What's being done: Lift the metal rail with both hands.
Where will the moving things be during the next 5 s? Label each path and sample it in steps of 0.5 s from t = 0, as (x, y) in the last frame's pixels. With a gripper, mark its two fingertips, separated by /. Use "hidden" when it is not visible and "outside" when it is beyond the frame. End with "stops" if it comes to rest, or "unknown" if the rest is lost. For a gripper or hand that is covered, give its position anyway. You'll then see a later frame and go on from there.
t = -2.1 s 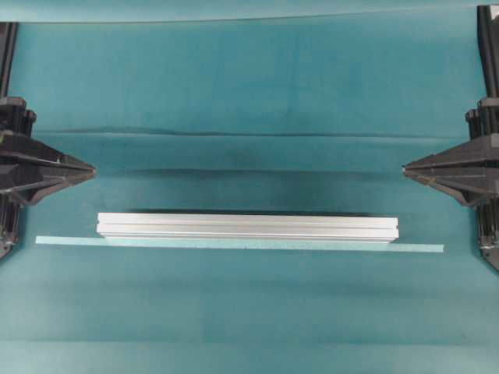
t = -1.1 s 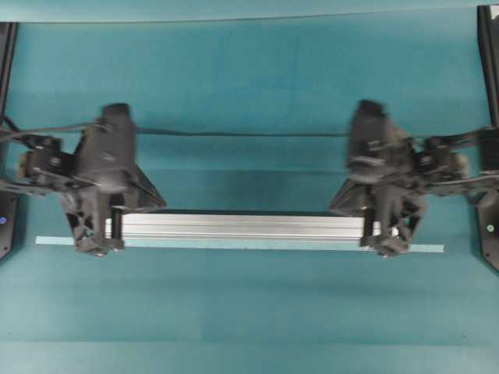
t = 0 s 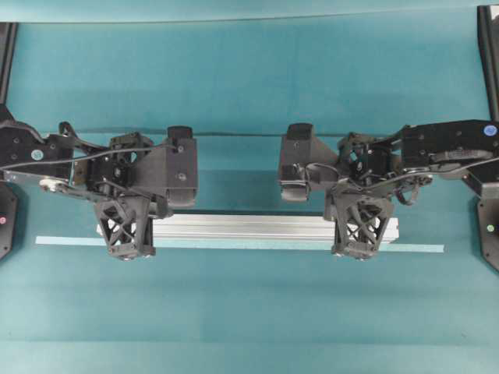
silver metal rail: (247, 228) (247, 228) (247, 228) (247, 228) (247, 228) (247, 228) (247, 228) (247, 228) (250, 224) (252, 219) (253, 213)
robot's left gripper: (181, 215)/(181, 215) (176, 194)/(172, 245) (171, 200)/(167, 251) (177, 202)/(174, 252) (186, 207)/(184, 255) (188, 208)/(186, 255) (187, 223)/(187, 241) (187, 223)/(186, 241) (185, 220)/(184, 239) (184, 213)/(183, 233) (186, 205)/(185, 226)
robot's right gripper: (323, 229)/(324, 212) (322, 244)/(326, 194) (322, 245)/(326, 197) (322, 249)/(326, 202) (315, 254)/(319, 208) (316, 255)/(320, 210) (315, 243)/(317, 223) (316, 243)/(317, 224) (320, 240)/(322, 221) (328, 234)/(330, 214) (333, 231)/(334, 209)

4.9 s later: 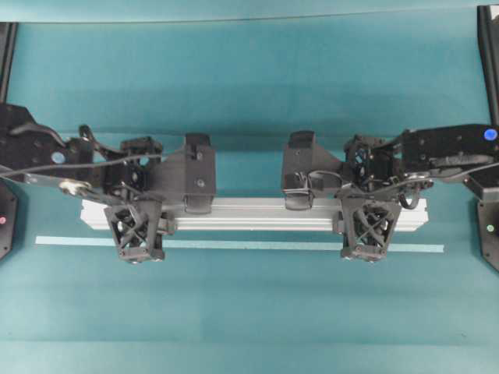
silver metal rail: (254, 214) (250, 208) (253, 201) (257, 194) (254, 184) (250, 173) (243, 167) (243, 175) (243, 191) (243, 207) (244, 213)
robot's left gripper: (186, 207)/(185, 228) (181, 198)/(181, 219) (181, 190)/(180, 213) (183, 182)/(182, 206) (175, 174)/(174, 199) (173, 161)/(172, 188) (166, 159)/(165, 187) (171, 167)/(170, 193) (179, 185)/(178, 208) (182, 198)/(181, 218) (187, 204)/(187, 222)
robot's right gripper: (333, 232)/(334, 210) (335, 227)/(335, 204) (339, 225)/(340, 200) (348, 218)/(349, 192) (348, 209)/(350, 182) (350, 201)/(352, 172) (344, 196)/(345, 167) (342, 202)/(344, 175) (329, 214)/(332, 189) (313, 225)/(317, 204) (313, 230)/(316, 210)

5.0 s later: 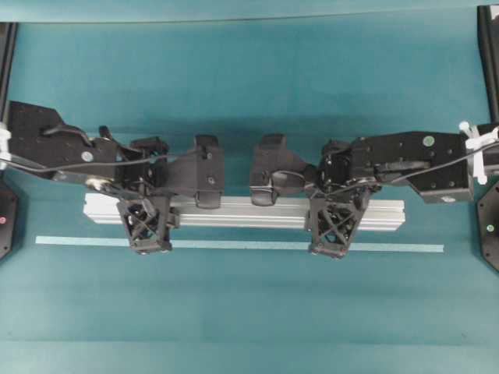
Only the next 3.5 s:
silver metal rail: (244, 213) (249, 218) (249, 221) (249, 224) (247, 227) stops
robot's left gripper: (187, 204)/(187, 222) (191, 209)/(191, 227) (192, 213)/(192, 231) (195, 218)/(194, 236) (193, 221)/(193, 239) (193, 223)/(192, 240) (193, 220)/(192, 245) (190, 213)/(187, 258)
robot's right gripper: (312, 230)/(316, 210) (311, 234)/(315, 215) (310, 236)/(314, 217) (311, 238)/(315, 219) (310, 240)/(313, 222) (310, 241)/(313, 222) (310, 241)/(313, 222) (301, 253)/(310, 209)

